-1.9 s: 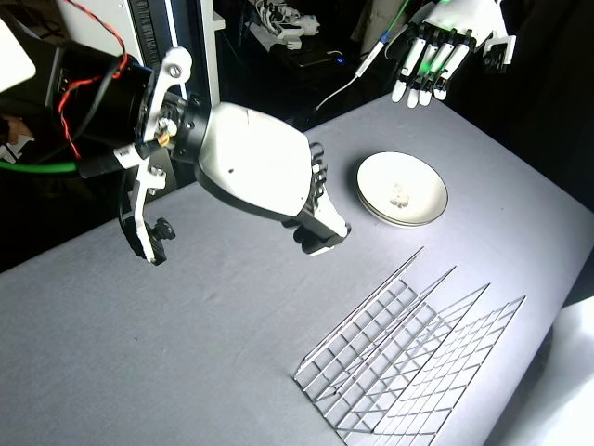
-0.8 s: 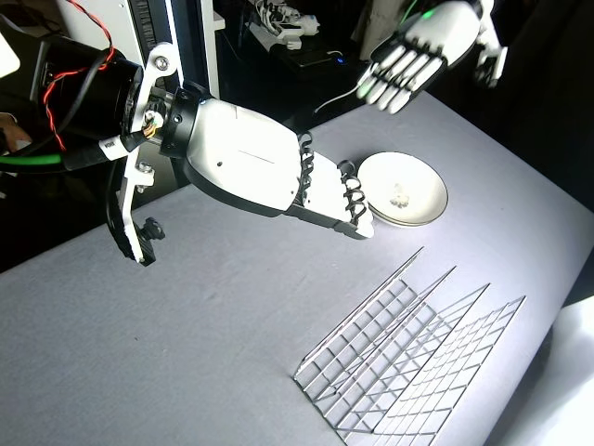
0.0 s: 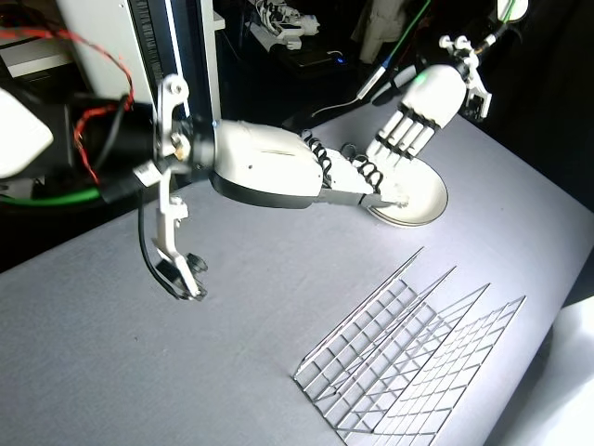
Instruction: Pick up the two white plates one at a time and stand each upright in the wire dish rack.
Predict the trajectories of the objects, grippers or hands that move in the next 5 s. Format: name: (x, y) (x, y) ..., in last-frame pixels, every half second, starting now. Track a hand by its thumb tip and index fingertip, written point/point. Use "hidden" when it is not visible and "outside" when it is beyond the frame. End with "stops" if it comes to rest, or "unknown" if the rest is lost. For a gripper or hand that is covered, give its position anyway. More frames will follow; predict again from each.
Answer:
white plate: (402, 188) (402, 188) (402, 188) (401, 188) (398, 191) (393, 194) (392, 197) (391, 198) (395, 196) stops
left robot hand: (283, 177)/(392, 184) (295, 165)/(386, 168) (302, 161)/(381, 162) (300, 163)/(380, 162) (296, 166)/(378, 161) (291, 181)/(378, 165) (297, 216)/(384, 183) (325, 216)/(394, 189) (336, 213)/(398, 190) (347, 225)/(406, 199) (360, 233)/(414, 206)
right robot hand: (374, 102)/(368, 159) (378, 110)/(378, 166) (386, 118)/(389, 172) (391, 122)/(395, 176) (381, 125)/(385, 178) (364, 130)/(369, 183) (358, 134)/(366, 186) stops

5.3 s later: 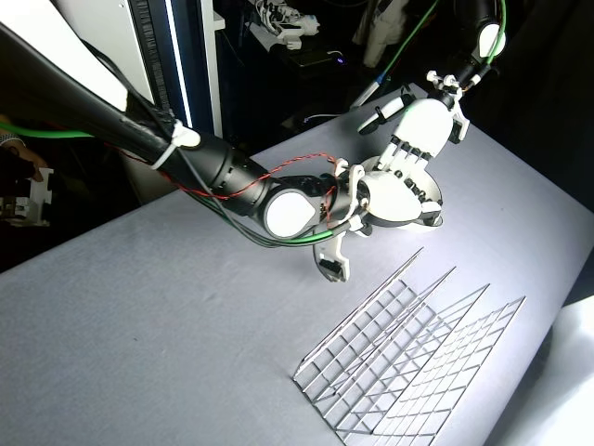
white plate: (397, 196) (398, 195) (399, 193) (404, 191) (410, 190) (418, 191) (426, 192) (433, 218) (438, 260) (438, 297) (421, 312)
wire dish rack: (407, 357) (407, 357) (407, 357) (407, 357) (407, 357) (407, 357) (407, 357) (407, 357) (407, 357) (406, 355) (399, 347)
left robot hand: (371, 231)/(420, 206) (379, 220)/(417, 199) (387, 209)/(414, 192) (387, 203)/(417, 188) (391, 196)/(423, 185) (400, 190)/(435, 184) (409, 184)/(447, 182) (415, 206)/(456, 206) (419, 246)/(463, 246) (419, 281)/(465, 282) (402, 293)/(447, 298)
right robot hand: (359, 131)/(369, 184) (363, 128)/(375, 178) (367, 125)/(380, 172) (391, 118)/(410, 168) (409, 112)/(431, 164) (416, 108)/(439, 162) (424, 105)/(446, 159) (420, 109)/(441, 163) (410, 118)/(428, 172) (400, 126)/(417, 179) (397, 127)/(413, 180)

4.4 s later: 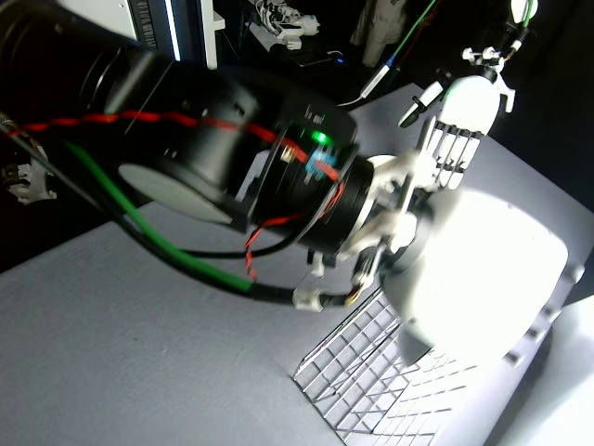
white plate: (442, 294) (424, 309) (407, 325) (397, 336) (399, 341) (401, 345) stops
white plate: (399, 190) (399, 190) (399, 190) (399, 190) (399, 190) (399, 190) (399, 190) (399, 190) (400, 190) (406, 189) (411, 188)
wire dish rack: (407, 357) (401, 348) (394, 340) (392, 336) (397, 339) (402, 342) stops
left robot hand: (422, 279)/(469, 279) (406, 291)/(451, 295) (389, 302)/(433, 311) (381, 307)/(433, 319) (388, 302)/(459, 316) (395, 296)/(485, 313) (395, 274)/(502, 279) (384, 228)/(504, 199) (368, 193)/(493, 135) (337, 202)/(438, 137) (333, 202)/(430, 146)
right robot hand: (401, 125)/(418, 178) (398, 126)/(414, 179) (395, 128)/(410, 181) (392, 128)/(407, 182) (391, 129)/(405, 183) (390, 130)/(403, 184) (391, 130)/(404, 185) (393, 131)/(408, 186) (394, 131)/(412, 187) stops

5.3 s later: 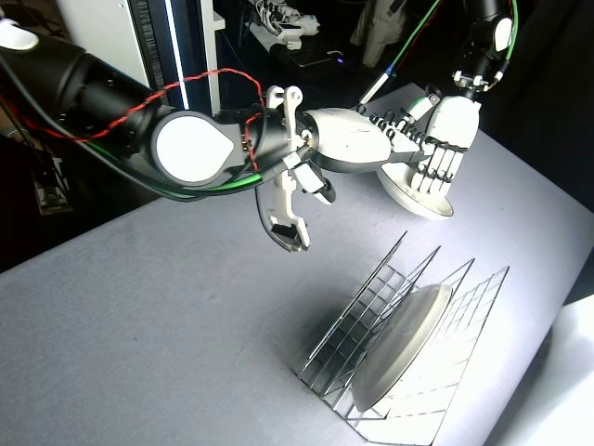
white plate: (414, 187) (414, 187) (414, 187) (415, 188) (415, 188) (415, 187) (413, 187) (411, 189) (414, 181) (426, 164) (438, 146)
left robot hand: (331, 202)/(425, 151) (346, 205)/(425, 165) (359, 212)/(427, 181) (374, 216)/(432, 186) (381, 216)/(428, 188) (394, 198)/(423, 183) (394, 197)/(422, 183) (394, 195)/(421, 184) (396, 183)/(425, 174) (408, 161)/(438, 155) (420, 139)/(451, 135)
right robot hand: (391, 135)/(413, 187) (391, 135)/(413, 187) (391, 135)/(413, 187) (392, 136)/(414, 188) (392, 136)/(414, 188) (391, 134)/(414, 187) (395, 132)/(421, 186) (415, 129)/(444, 182) (428, 115)/(459, 168) (436, 108)/(468, 164) (444, 100)/(477, 161)

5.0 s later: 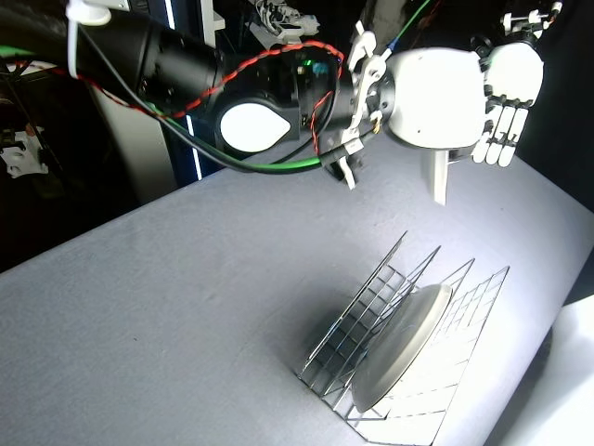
white plate: (402, 348) (402, 348) (402, 348) (402, 348) (401, 347) (397, 353) (404, 361) stops
white plate: (438, 146) (429, 177) (421, 208) (410, 239) (394, 258) (384, 266) (385, 269) (395, 266) (398, 262) stops
left robot hand: (420, 139)/(451, 135) (411, 167)/(446, 164) (403, 194)/(440, 192) (393, 221)/(432, 222) (377, 241)/(414, 245) (367, 248)/(404, 253) (365, 249)/(415, 255) (370, 236)/(448, 242) (379, 217)/(480, 220) (392, 175)/(520, 158) (374, 159)/(478, 138)
right robot hand: (444, 100)/(477, 161) (439, 102)/(472, 160) (434, 104)/(467, 160) (430, 106)/(463, 160) (430, 107)/(462, 161) (429, 107)/(461, 162) (429, 107)/(461, 162) (430, 107)/(461, 162) (429, 107)/(461, 162) (427, 105)/(459, 160) (425, 99)/(451, 152)

